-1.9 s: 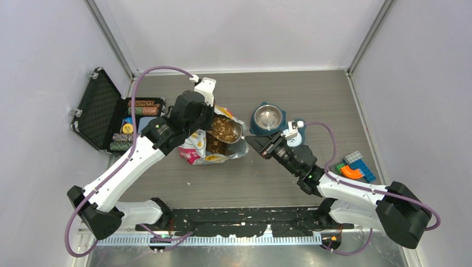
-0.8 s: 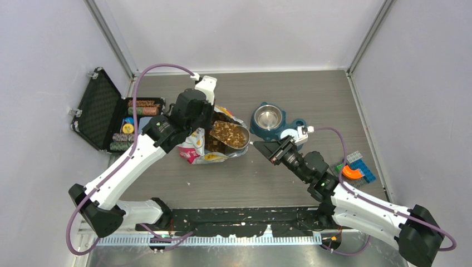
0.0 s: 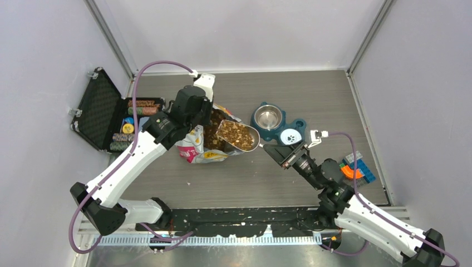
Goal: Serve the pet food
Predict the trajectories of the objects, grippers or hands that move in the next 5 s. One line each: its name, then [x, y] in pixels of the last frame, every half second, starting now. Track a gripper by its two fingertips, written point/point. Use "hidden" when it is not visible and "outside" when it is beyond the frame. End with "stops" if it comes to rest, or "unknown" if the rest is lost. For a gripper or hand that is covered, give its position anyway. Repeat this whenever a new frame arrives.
metal scoop: [245, 139] [253, 137] [259, 130] [266, 121] [272, 117] [277, 118] stops
robot's right gripper: [264, 145]/[265, 146] [272, 146]/[272, 147] [279, 142]/[279, 143] [282, 132]/[283, 134] [289, 123]/[291, 126] [290, 125]/[292, 128] [290, 127]/[293, 130] [290, 122]/[293, 125] [289, 123]/[292, 126] [288, 119]/[292, 122] [289, 119]/[293, 121]

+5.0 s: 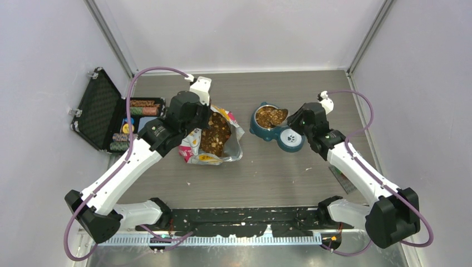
robot's right gripper: [289, 119]/[293, 122] [288, 117]/[292, 119] [285, 115]/[290, 117] [286, 115]/[291, 116] [283, 113]/[289, 114] [283, 113]/[289, 114] [282, 112]/[288, 112] [283, 112]/[289, 113] [284, 113]/[290, 114] [284, 112]/[289, 113] [278, 113]/[284, 113]

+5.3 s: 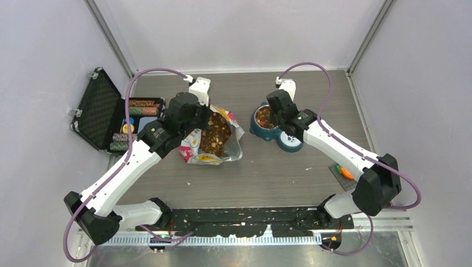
metal scoop: [275, 115] hidden [280, 114] [283, 115] [265, 131] [240, 146] [242, 140] [236, 137] [228, 134] hidden [228, 135]
robot's left gripper: [210, 113]/[211, 113] [210, 113]/[211, 113] [210, 113]/[211, 113] [211, 112]/[211, 112] [212, 109]/[212, 109] [214, 108]/[215, 108] [214, 111]/[215, 112] [217, 114]/[218, 114] [220, 116]/[221, 116] stops
robot's right gripper: [274, 115]/[279, 115] [276, 113]/[282, 113] [280, 112]/[285, 112] [290, 119]/[295, 120] [284, 135]/[287, 135] [256, 147]/[259, 146] [257, 139]/[261, 137] [241, 144]/[246, 141] [231, 137]/[236, 135] [226, 135]/[231, 133] [228, 138]/[232, 137]

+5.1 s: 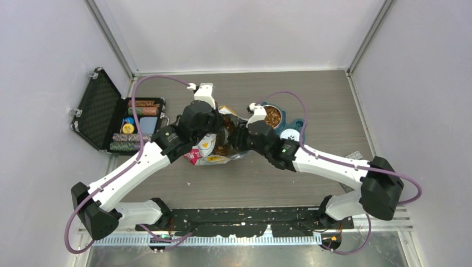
metal scoop: [228, 135] [232, 131] [237, 129] [234, 130] [236, 129] [240, 130] [240, 134] [242, 134] [244, 131] [248, 130] [252, 129]
robot's left gripper: [222, 118]/[222, 118] [221, 117]/[221, 117] [221, 117]/[221, 117] [221, 117]/[221, 117] [221, 117]/[221, 117] [217, 114]/[218, 114] [214, 111]/[214, 111] [212, 110]/[213, 110] stops
robot's right gripper: [229, 138]/[233, 138] [243, 136]/[247, 136] [251, 134]/[254, 134] [247, 136]/[251, 136] [250, 134]/[254, 134] [254, 136]/[257, 137] [256, 141]/[258, 143] [260, 141]/[261, 143] [263, 139]/[264, 141] [266, 139]/[266, 141] [269, 139]/[269, 141]

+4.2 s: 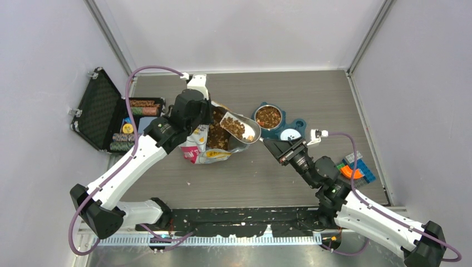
metal scoop: [246, 131] [250, 129] [253, 128] [259, 123] [266, 110] [273, 107] [279, 117] [282, 122] [281, 117] [279, 113] [279, 112]
robot's right gripper: [265, 139]/[265, 141] [266, 139]/[267, 141] [270, 139]/[271, 141] [276, 135]/[276, 137] [284, 124]/[284, 126] [288, 116]/[289, 119] [294, 123]/[296, 126] [293, 125]/[297, 128] [292, 120]/[296, 122] [288, 116]/[293, 117] [286, 115]/[291, 116]

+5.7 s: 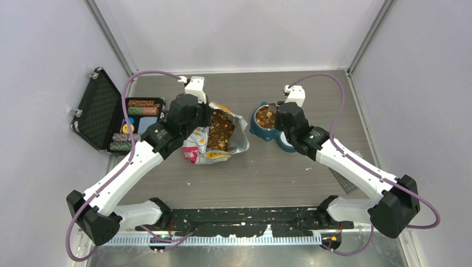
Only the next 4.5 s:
metal scoop: [275, 111] [273, 110] [280, 106] [288, 107] [299, 108] [305, 121] [310, 134] [314, 143] [317, 144] [319, 143]
robot's right gripper: [278, 115]/[284, 116] [277, 115]/[282, 114] [282, 111]/[287, 111] [284, 114]/[289, 115] [310, 116]/[314, 119] [324, 130]/[327, 134] [323, 141]/[326, 146] [318, 147]/[330, 162] [267, 135]/[283, 132] [240, 132]/[255, 129]

